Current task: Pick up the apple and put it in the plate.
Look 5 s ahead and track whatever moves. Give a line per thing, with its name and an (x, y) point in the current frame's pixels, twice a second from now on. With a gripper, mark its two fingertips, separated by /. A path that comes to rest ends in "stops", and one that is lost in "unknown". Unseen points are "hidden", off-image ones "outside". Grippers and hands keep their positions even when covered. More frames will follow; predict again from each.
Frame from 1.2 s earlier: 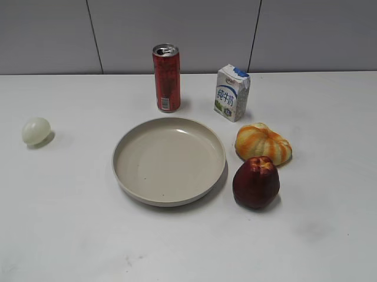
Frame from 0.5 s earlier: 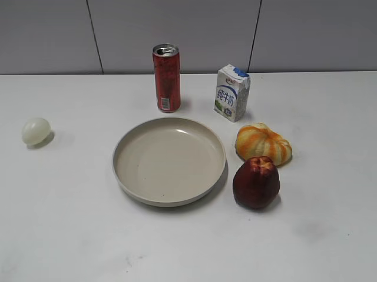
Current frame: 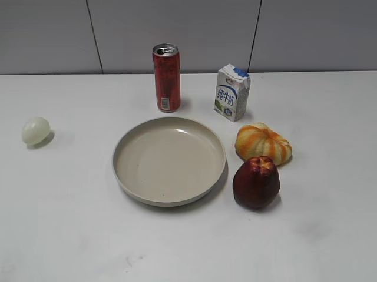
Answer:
dark red apple: (256, 183) (256, 183) (256, 183) (257, 178) (258, 173) (189, 136) (174, 157) stops
robot's right gripper: outside (337, 146)/(375, 146) (255, 158)/(287, 150) (249, 174)/(279, 165) (246, 166)/(276, 158) (177, 129)/(205, 119) (156, 145)/(187, 131) (199, 63)/(236, 49) (337, 87)/outside outside outside

